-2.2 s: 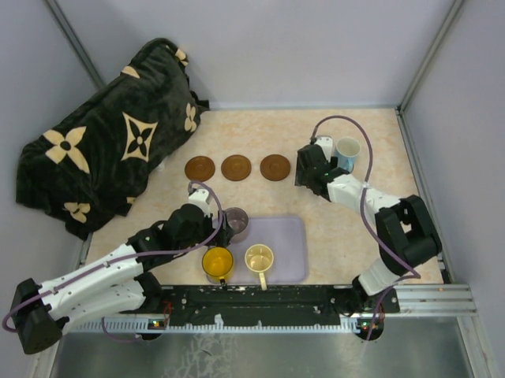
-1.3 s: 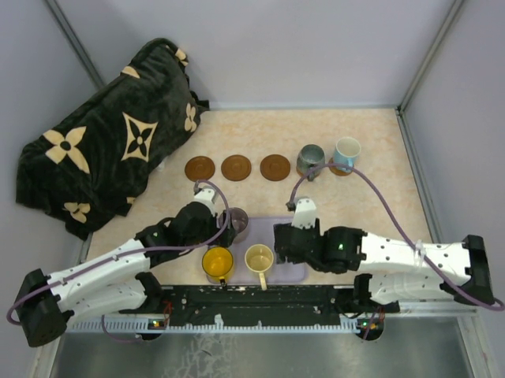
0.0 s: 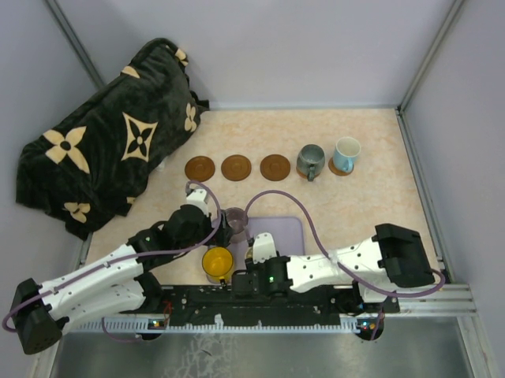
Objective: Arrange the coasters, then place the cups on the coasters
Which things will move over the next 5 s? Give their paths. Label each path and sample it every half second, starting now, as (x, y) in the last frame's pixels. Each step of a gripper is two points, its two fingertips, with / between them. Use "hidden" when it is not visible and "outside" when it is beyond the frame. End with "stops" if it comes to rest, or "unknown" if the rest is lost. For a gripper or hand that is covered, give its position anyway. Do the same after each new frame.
cream mug: (259, 260) (260, 258) (267, 248) (279, 209) hidden hidden hidden hidden hidden hidden hidden
robot's right gripper: (259, 280)/(272, 277) (263, 276)/(266, 275) (270, 270)/(273, 270) (280, 228)/(283, 228) (282, 181)/(285, 180) (273, 163)/(276, 163) (273, 169)/(276, 169) stops

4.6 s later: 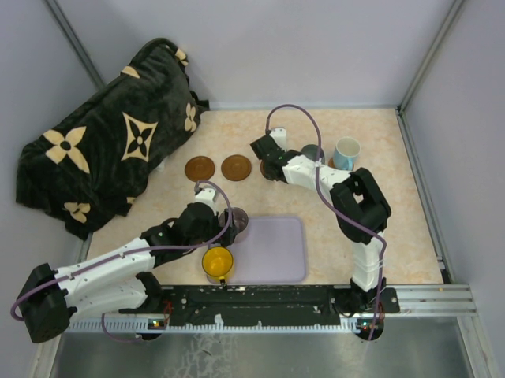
purple mug: (235, 224) (235, 224) (235, 224) (235, 225) (236, 225) (236, 225) (236, 223) (233, 214) (235, 193) (234, 167) (232, 156)
robot's left gripper: (212, 225)/(237, 230) (212, 225)/(237, 230) (212, 225)/(237, 230) (212, 226)/(237, 230) (212, 233)/(236, 238) (214, 237)/(238, 243) (228, 240)/(233, 241) (228, 236)/(232, 237) (230, 212)/(234, 213) (232, 180)/(236, 181) (227, 169)/(231, 170)
robot's right gripper: (275, 172)/(277, 172) (274, 172)/(278, 171) (269, 170)/(280, 169) (267, 157)/(286, 157) (281, 144)/(303, 146) (289, 150)/(312, 153) (293, 161)/(315, 164) (297, 181)/(318, 184) (310, 211)/(327, 214) (310, 214)/(325, 218) (315, 218)/(330, 222)

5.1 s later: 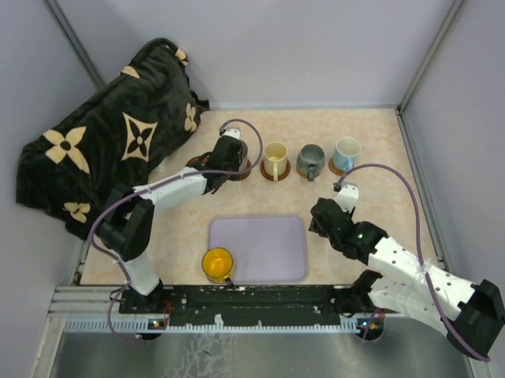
robot's left gripper: (230, 168)/(234, 169) (232, 169)/(236, 170) (231, 171)/(235, 171) (231, 171)/(234, 172) (231, 171)/(235, 171) (231, 171)/(235, 171) (231, 172)/(237, 171) (227, 177)/(238, 176) (215, 170)/(235, 168) (204, 211)/(228, 212) (208, 251)/(232, 255)
robot's right gripper: (315, 219)/(330, 222) (314, 220)/(330, 223) (314, 220)/(330, 223) (313, 219)/(329, 223) (311, 219)/(327, 223) (311, 219)/(326, 223) (310, 220)/(326, 223) (309, 220)/(325, 224) (309, 221)/(324, 224) (306, 220)/(322, 223) (296, 215)/(312, 216)

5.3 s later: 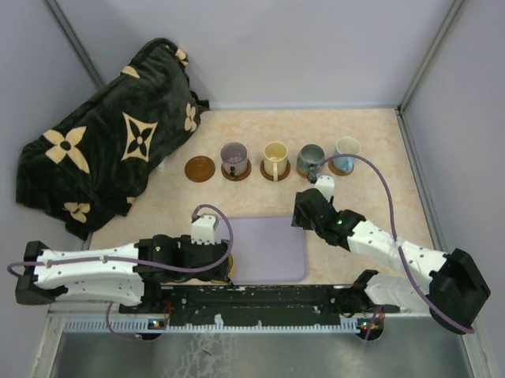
yellow mug: (218, 265) (218, 264) (220, 262) (222, 259) (221, 258) (219, 257) (219, 256) (218, 254) (219, 250) (220, 234) (201, 198)
robot's left gripper: (203, 265)/(229, 269) (203, 270)/(230, 272) (211, 273)/(239, 277) (213, 276)/(228, 277) (210, 278)/(224, 279) (206, 280)/(220, 280) (208, 277)/(221, 277) (214, 275)/(218, 276) (212, 272)/(217, 272) (215, 256)/(220, 256) (199, 214)/(203, 214)

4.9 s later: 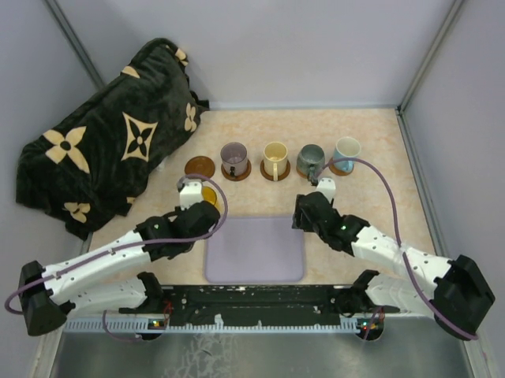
yellow mug: (203, 202) (196, 181) (195, 168) (196, 160) stops
robot's left gripper: (201, 221)/(205, 221) (193, 196)/(197, 196) (192, 174)/(196, 174) (192, 174)/(196, 174) (194, 169)/(198, 169) (194, 170)/(198, 170) (193, 171)/(197, 170) (193, 172)/(197, 172) (193, 173)/(197, 172) (193, 173)/(198, 173) (192, 176)/(198, 176)
robot's right gripper: (294, 216)/(311, 217) (301, 215)/(317, 217) (307, 214)/(324, 216) (310, 215)/(327, 218) (309, 217)/(326, 220) stops

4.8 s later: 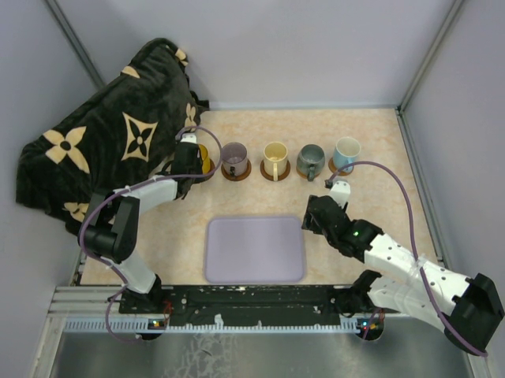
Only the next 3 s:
robot's left gripper: (193, 173)/(198, 173) (191, 179)/(197, 178) (188, 180)/(198, 179) (175, 174)/(200, 170) (147, 184)/(175, 177) (117, 195)/(147, 182) (105, 205)/(135, 191)
robot's right gripper: (306, 216)/(323, 219) (305, 216)/(323, 219) (306, 218)/(323, 221) (315, 207)/(342, 213) (363, 192)/(389, 210) (387, 194)/(411, 218) (388, 196)/(412, 220)

